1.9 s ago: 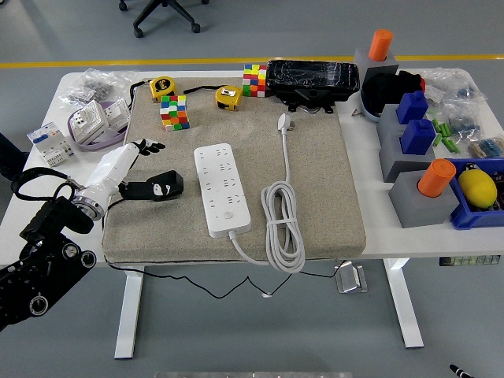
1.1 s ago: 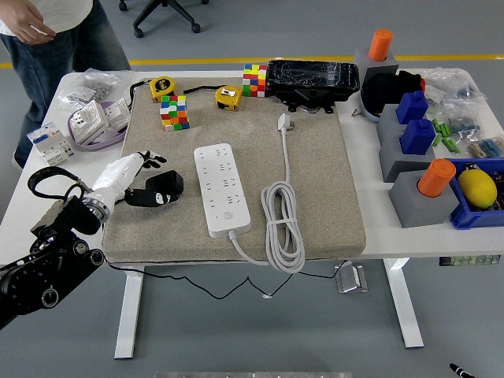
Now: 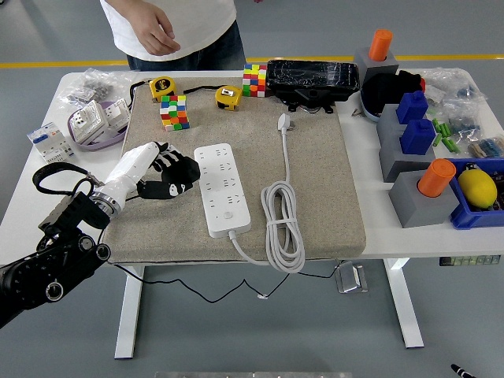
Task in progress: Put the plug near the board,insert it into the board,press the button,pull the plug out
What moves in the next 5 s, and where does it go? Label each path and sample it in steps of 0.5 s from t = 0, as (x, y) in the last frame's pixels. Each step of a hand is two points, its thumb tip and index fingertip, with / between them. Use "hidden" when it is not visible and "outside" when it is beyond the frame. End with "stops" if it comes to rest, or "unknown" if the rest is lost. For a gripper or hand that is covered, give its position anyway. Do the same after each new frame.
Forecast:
black power adapter plug: (181, 172) (191, 180) (192, 181) (191, 182) (190, 187) (190, 188) (190, 188) (190, 188) (190, 188) (193, 183) (195, 182)
left robot hand: (191, 186)/(184, 161) (199, 194)/(192, 166) (201, 194)/(194, 167) (200, 196)/(192, 169) (198, 201)/(193, 171) (207, 184)/(196, 147) (211, 173)/(194, 135) (210, 202)/(191, 169) (211, 206)/(194, 178) (220, 203)/(204, 172) (236, 197)/(219, 167)
human hand on the left: (173, 36)/(180, 49) (143, 39)/(143, 46) outside (150, 5)/(146, 9) (141, 9)/(137, 16) (143, 10)/(139, 16) stops
human hand on the right: outside (254, 65)/(257, 79) (232, 113)/(246, 135) (219, 143)/(239, 169) (218, 143)/(237, 168) (220, 144)/(237, 167) (220, 143)/(235, 164) stops

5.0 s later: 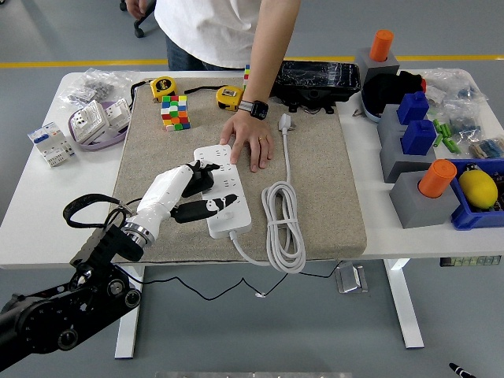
left robot hand: (236, 197)/(219, 167) (243, 196)/(227, 165) (247, 197)/(231, 167) (254, 194)/(240, 165) (257, 213)/(250, 184) (235, 248)/(242, 210) (220, 251)/(231, 215) (220, 253)/(230, 217) (220, 250)/(231, 217) (230, 239)/(239, 207) (238, 223)/(239, 199)
human hand on the left: (143, 13)/(140, 19) (143, 13)/(139, 19) (142, 14)/(139, 20) (145, 28)/(142, 34) (144, 52)/(133, 58) (140, 72)/(104, 73) stops

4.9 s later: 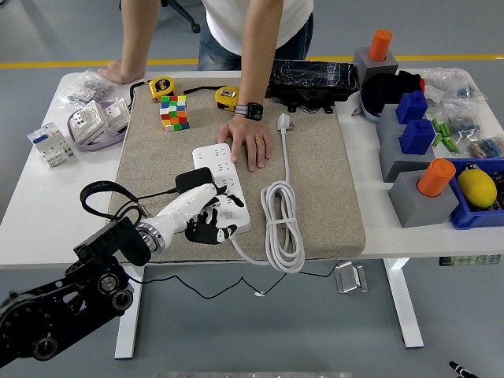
left robot hand: (236, 227)/(243, 206) (247, 206)/(221, 173) (247, 208)/(222, 176) (238, 232)/(233, 201) (230, 246)/(237, 214) (224, 246)/(232, 213) (225, 250)/(232, 216) (239, 197)/(234, 174) (225, 181)/(216, 150) (215, 191)/(206, 155) (206, 192)/(203, 162)

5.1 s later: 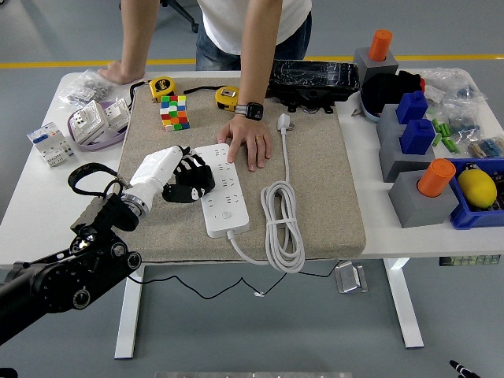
black power adapter plug: (195, 181) (196, 178) (186, 166) (164, 171) (162, 177) stops
left robot hand: (205, 191)/(202, 164) (208, 187)/(206, 159) (194, 175)/(191, 148) (174, 176)/(168, 149) (181, 175)/(167, 143) (169, 155)/(152, 130) (135, 129)/(121, 122) (119, 133)/(109, 130) stops
human hand on the right: (220, 143)/(230, 162) (220, 143)/(230, 162) (220, 143)/(230, 162) (220, 143)/(231, 162) (220, 143)/(231, 162) (220, 143)/(231, 162) (220, 143)/(231, 162) (220, 143)/(231, 162) (221, 143)/(234, 163) (224, 143)/(245, 165) outside

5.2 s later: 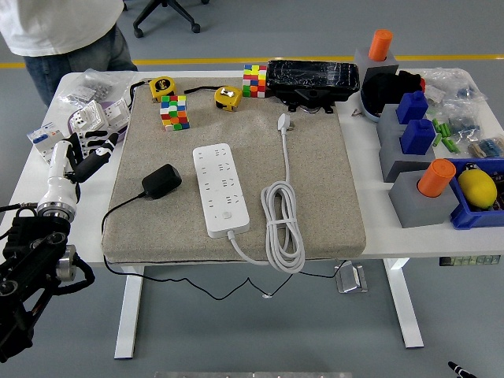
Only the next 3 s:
left robot hand: (117, 135)/(107, 133) (113, 132)/(103, 131) (113, 128)/(103, 128) (113, 128)/(104, 127) (114, 128)/(104, 126) (115, 126)/(106, 125) (113, 124)/(104, 123)

